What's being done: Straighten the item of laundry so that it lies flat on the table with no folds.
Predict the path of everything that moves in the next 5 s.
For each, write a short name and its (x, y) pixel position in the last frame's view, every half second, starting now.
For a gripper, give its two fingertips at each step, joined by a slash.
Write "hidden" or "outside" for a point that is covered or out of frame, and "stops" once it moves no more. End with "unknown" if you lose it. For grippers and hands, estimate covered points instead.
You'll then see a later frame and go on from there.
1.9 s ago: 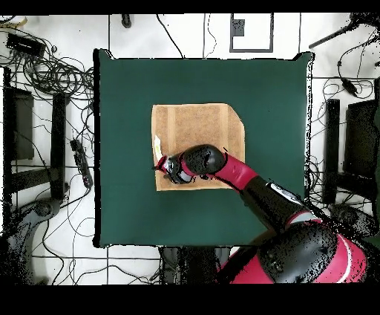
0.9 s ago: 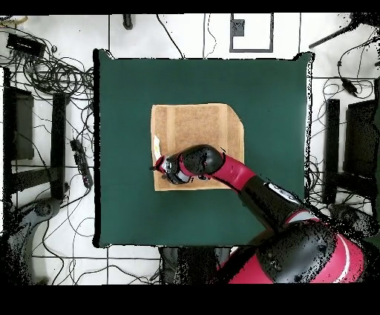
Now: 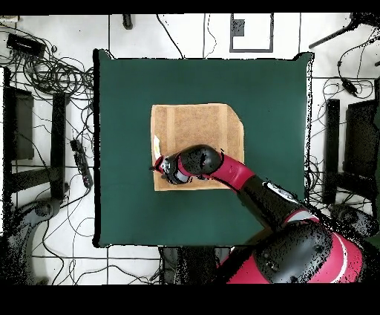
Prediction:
gripper: (152, 169)/(160, 175) (152, 169)/(160, 175) (151, 169)/(160, 175) (151, 169)/(160, 175) (151, 169)/(159, 175) (146, 171)/(156, 176) (123, 198)/(134, 202) (129, 216)/(141, 220) (157, 200)/(168, 203) (177, 175)/(188, 178) (186, 157)/(197, 160)

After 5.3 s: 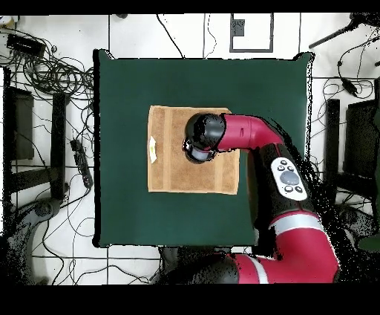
gripper: (193, 150)/(204, 154) (205, 155)/(215, 159) (204, 152)/(212, 159) (200, 155)/(207, 162) (196, 161)/(204, 168) (196, 161)/(205, 168) (187, 157)/(195, 164) (177, 158)/(185, 165) (161, 164)/(169, 172) (154, 167)/(161, 175) (153, 166)/(160, 174)

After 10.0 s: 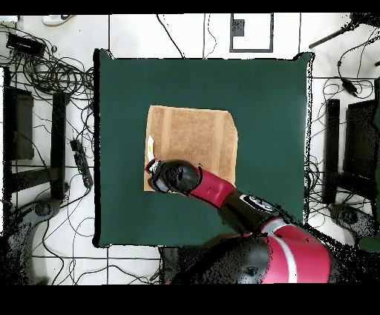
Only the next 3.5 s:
tan towel: (191, 152) (190, 152) (181, 156) (158, 170) (143, 183) (146, 187) (149, 188) (149, 188)
gripper: (149, 168)/(157, 175) (151, 167)/(157, 174) (147, 167)/(153, 175) (118, 180)/(125, 188) (98, 201)/(106, 208) (124, 224)/(135, 225) (177, 211)/(188, 212) (215, 198)/(226, 201)

